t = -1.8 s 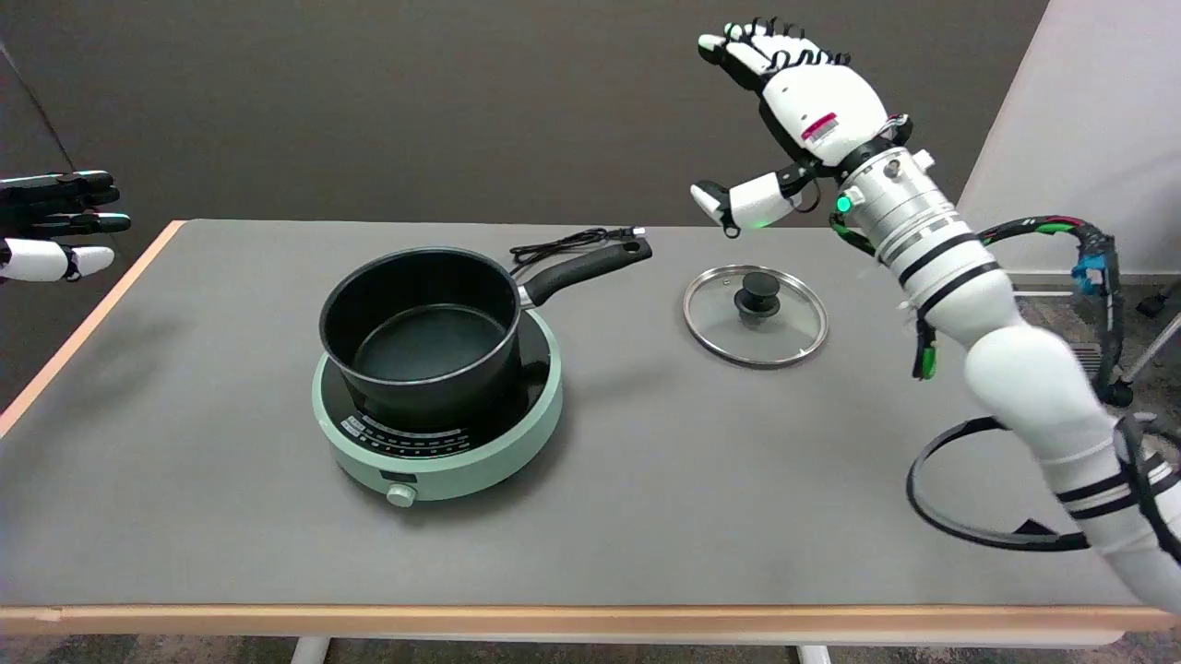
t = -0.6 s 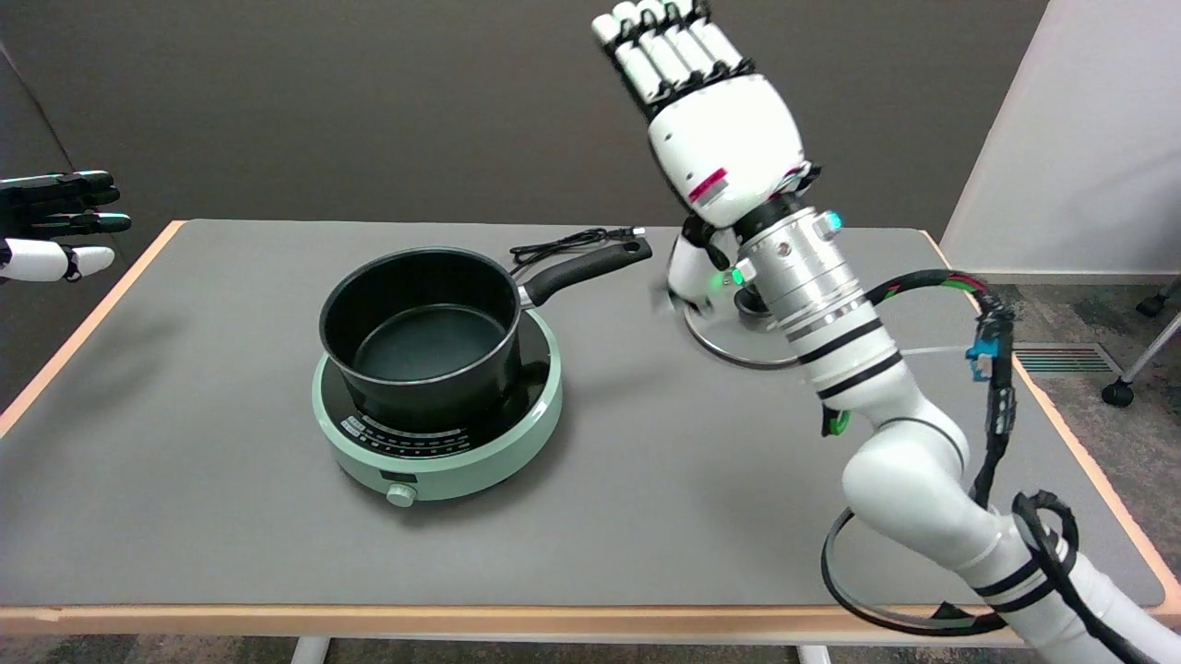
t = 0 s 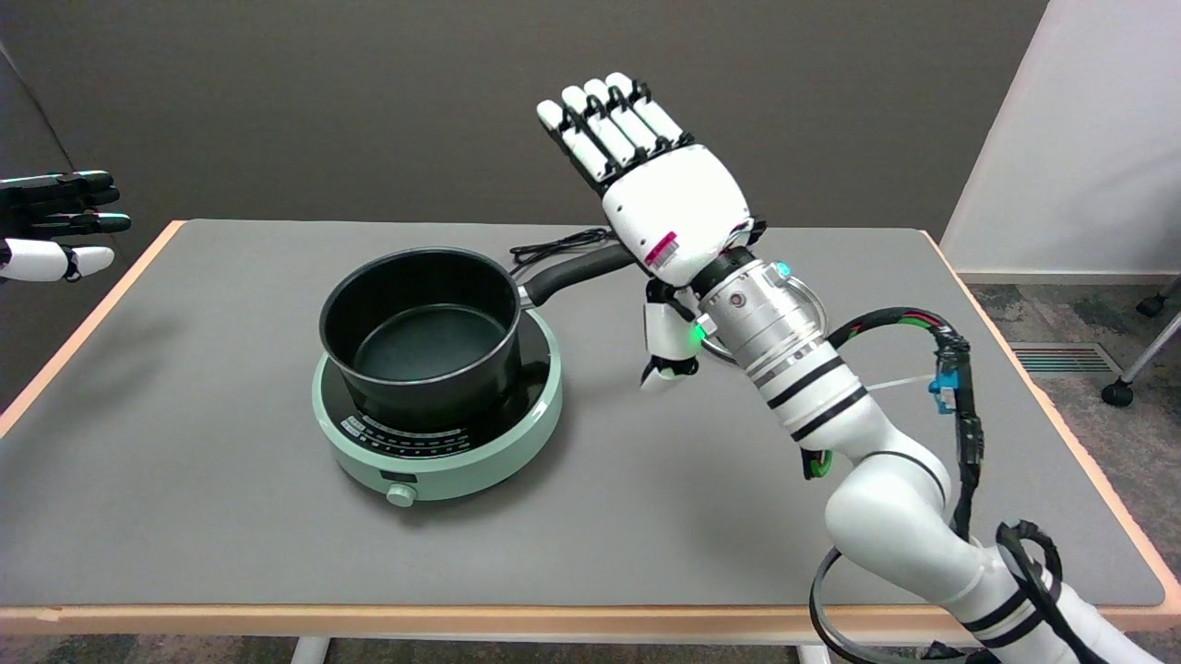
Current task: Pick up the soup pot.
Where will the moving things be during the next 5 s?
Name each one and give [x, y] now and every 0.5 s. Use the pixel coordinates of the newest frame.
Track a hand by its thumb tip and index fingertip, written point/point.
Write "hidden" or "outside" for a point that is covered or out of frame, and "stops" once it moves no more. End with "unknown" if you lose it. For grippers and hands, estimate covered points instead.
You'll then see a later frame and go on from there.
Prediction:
right robot hand: [646, 387]/[544, 109] [632, 367]/[530, 119] [615, 349]/[518, 130] [589, 344]/[507, 141] [573, 357]/[491, 158] [565, 367]/[481, 170] [567, 366]/[485, 165] [568, 368]/[489, 164] [568, 360]/[492, 168] [568, 350]/[497, 167] [571, 345]/[504, 167]

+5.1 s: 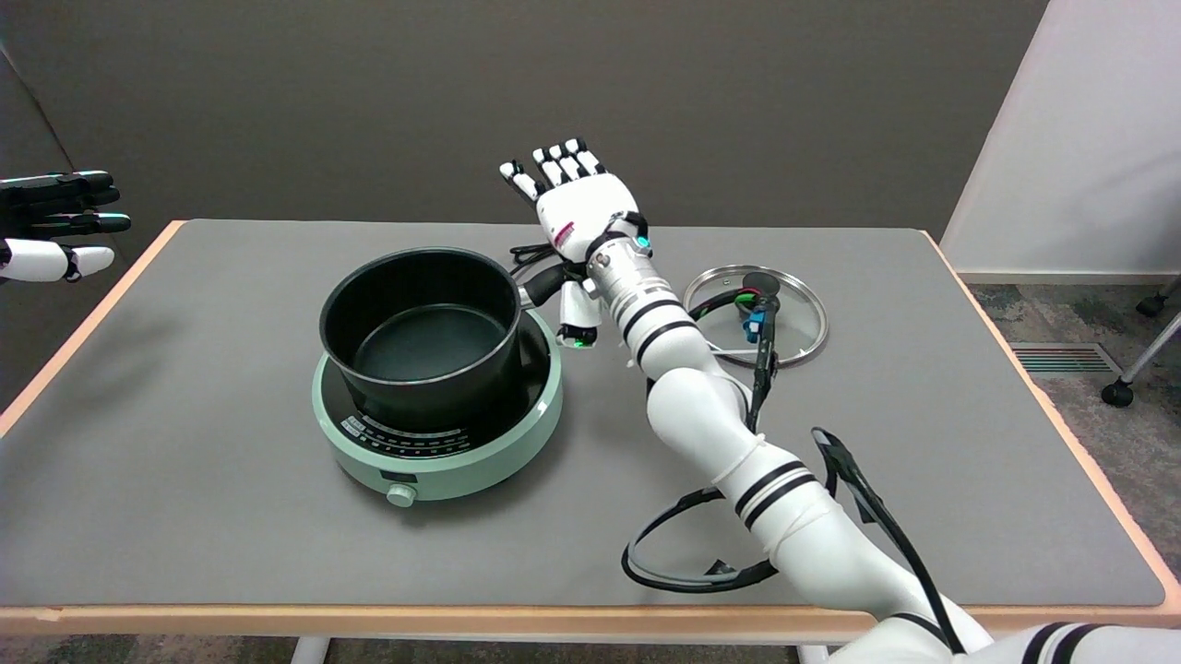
right robot hand: [572, 345]/[506, 168] [573, 354]/[514, 185] [574, 356]/[516, 189] [572, 353]/[510, 181] [571, 358]/[507, 183] [571, 368]/[507, 193] [572, 376]/[509, 207] [573, 375]/[515, 236] [573, 376]/[523, 256] [571, 379]/[533, 266] [572, 373]/[539, 272]

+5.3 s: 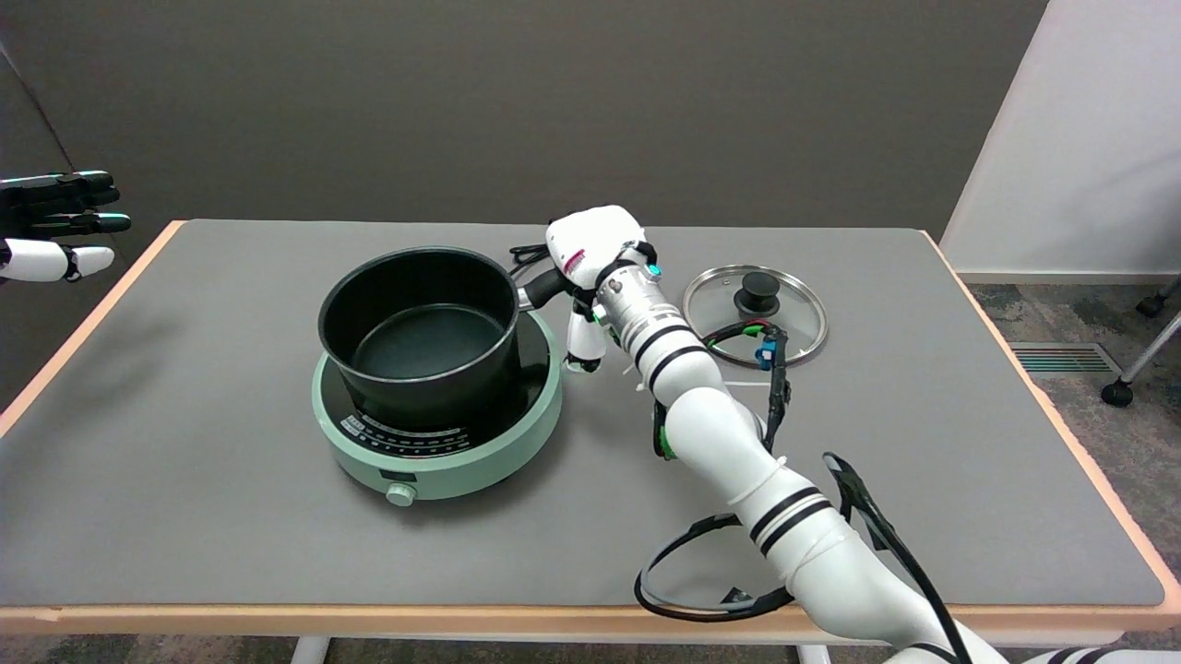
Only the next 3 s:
black soup pot: [430, 330] [432, 319] [433, 301] [442, 279] [490, 254] [589, 255] [661, 267]
right robot hand: [574, 367]/[541, 275] [550, 326]/[548, 277] [554, 303]/[555, 269] [569, 277]/[571, 250] [619, 253]/[622, 225] [712, 258]/[719, 231] [781, 275]/[790, 247]

